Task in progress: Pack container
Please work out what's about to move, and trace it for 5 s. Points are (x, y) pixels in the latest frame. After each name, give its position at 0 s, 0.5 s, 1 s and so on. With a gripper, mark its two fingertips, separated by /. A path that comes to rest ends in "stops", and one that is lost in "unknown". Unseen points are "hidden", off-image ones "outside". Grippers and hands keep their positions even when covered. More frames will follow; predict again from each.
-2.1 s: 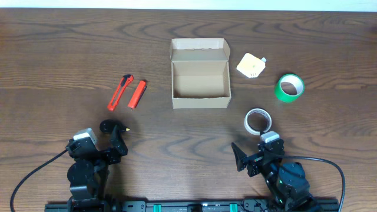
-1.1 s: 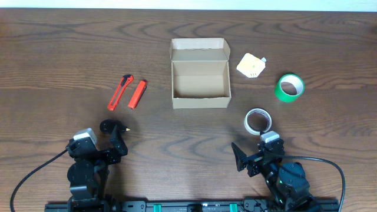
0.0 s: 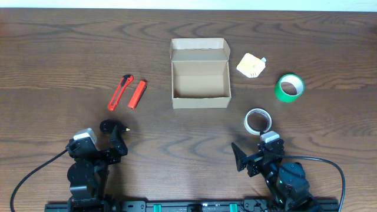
green tape roll: (289, 88) (289, 88) (289, 88) (289, 88) hidden (289, 88) (289, 88) (270, 75) (235, 52) (192, 58) (188, 74)
robot's right gripper: (233, 144)/(260, 133) (233, 142)/(259, 135) (226, 142)/(248, 130) (227, 127)/(252, 119) (250, 90)/(281, 90) (277, 85)/(306, 87) (271, 85)/(293, 85) (275, 85)/(276, 85) (243, 43)/(244, 43) (177, 59)/(177, 59) (176, 72)/(177, 71)

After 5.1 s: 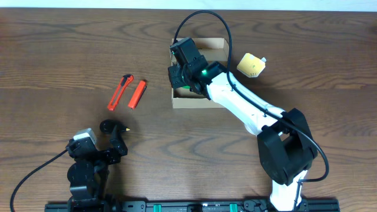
white tape roll: (257, 121) (257, 121) (257, 121) (257, 121) (257, 121) (257, 122) (256, 124) (237, 111) (214, 95) (191, 79) (185, 78)
robot's right gripper: (177, 73)/(177, 73) (173, 72)/(183, 71) (177, 76)/(185, 74) (245, 81)/(256, 80) (243, 114)/(257, 114) (240, 121)/(253, 122) (243, 123)/(245, 123) (244, 82)/(244, 82) (191, 60)/(191, 60) (176, 77)/(176, 77) (173, 78)/(180, 77)

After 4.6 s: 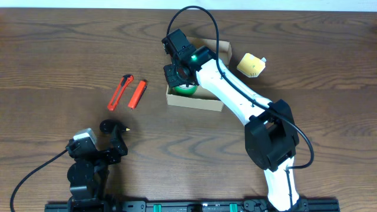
robot's right gripper: (176, 77)/(176, 77) (173, 78)/(181, 76) (188, 68)/(199, 66) (225, 77)/(238, 77) (221, 91)/(234, 92) (228, 93)/(243, 93) (227, 73)/(250, 72) (249, 53)/(278, 47) (241, 64)/(264, 53) (242, 62)/(263, 49) (239, 66)/(257, 53)

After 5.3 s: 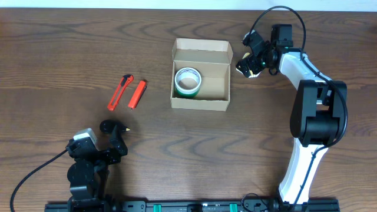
yellow sticky note pack: (250, 65) (249, 65) (251, 67) (242, 58) (211, 53) (203, 55) (201, 59) (201, 61) (194, 67) (190, 74) (190, 77)
robot's right gripper: (238, 67)/(256, 53) (238, 72)/(255, 60) (241, 69)/(256, 61) (249, 43)/(265, 38) (199, 44)/(216, 36) (185, 57)/(205, 48) (198, 48)/(217, 42) (197, 50)/(217, 45) (182, 60)/(202, 54) (175, 69)/(202, 60) (181, 66)/(198, 60)

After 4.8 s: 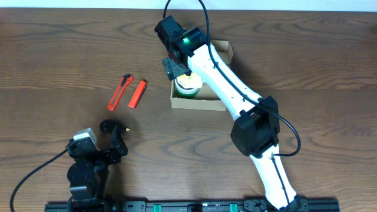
robot's left gripper: (90, 134)/(117, 127) (90, 134)/(117, 127) (90, 134)/(117, 127) (90, 134)/(117, 127) (90, 134)/(117, 127) (89, 134)/(117, 127) (90, 124)/(119, 121) (81, 98)/(115, 100) (109, 79)/(136, 84) (126, 88)/(150, 95) (127, 95)/(151, 101)
robot's right gripper: (176, 71)/(203, 62) (200, 58)/(200, 58) (205, 76)/(205, 76) (205, 78)/(205, 78) (221, 61)/(221, 61) (238, 93)/(238, 93) (236, 107)/(267, 94) stops

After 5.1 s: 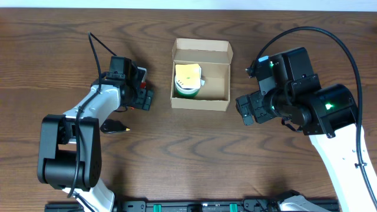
small red stapler: (137, 95) (137, 95) (138, 95) (156, 76) (205, 62) (215, 78) (216, 85) (217, 89) stops
robot's left gripper: (129, 95)/(150, 101) (133, 96)/(145, 99) (137, 97)/(141, 98) (151, 50)/(155, 50) (207, 67)/(211, 67) (219, 79)/(223, 80) (220, 80)/(224, 80) (218, 79)/(228, 78) (205, 61)/(217, 62) (114, 64)/(129, 65) (107, 82)/(128, 88)

